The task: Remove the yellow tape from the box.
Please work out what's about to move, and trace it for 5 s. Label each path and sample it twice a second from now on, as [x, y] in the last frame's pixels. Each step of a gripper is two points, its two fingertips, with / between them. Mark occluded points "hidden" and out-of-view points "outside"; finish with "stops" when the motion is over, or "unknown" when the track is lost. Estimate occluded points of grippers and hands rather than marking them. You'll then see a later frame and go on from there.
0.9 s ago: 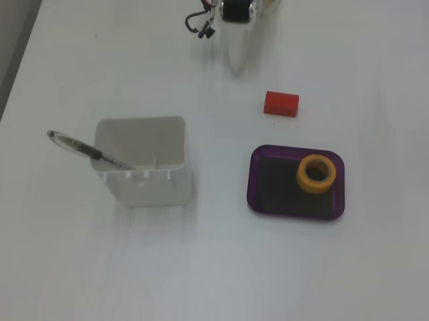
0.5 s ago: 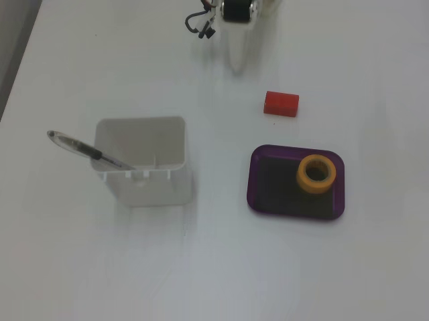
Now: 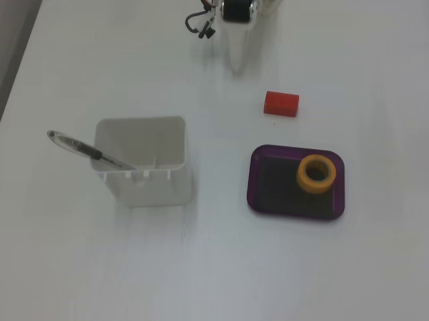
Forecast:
gripper: [237, 62]/[237, 64] [237, 62]/[237, 64] [235, 65]/[234, 65] [233, 45]/[233, 45] [283, 102]/[293, 111] [290, 156]/[300, 167] [290, 163]/[300, 174] [314, 153]/[326, 163] [311, 154]/[323, 164] [305, 156]/[316, 167] [307, 158]/[308, 159]

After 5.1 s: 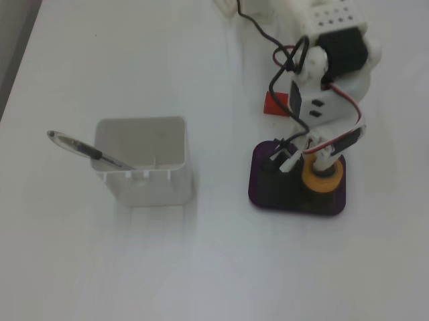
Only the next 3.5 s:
yellow tape roll: [322, 173] [265, 122] [240, 102] stops
gripper: [312, 162]/[312, 162] [257, 114]/[258, 115] [229, 89]/[229, 89] [232, 90]/[233, 93] [230, 69]/[233, 78] [234, 30]/[235, 31] [238, 63]/[235, 67] [239, 63]/[238, 64]

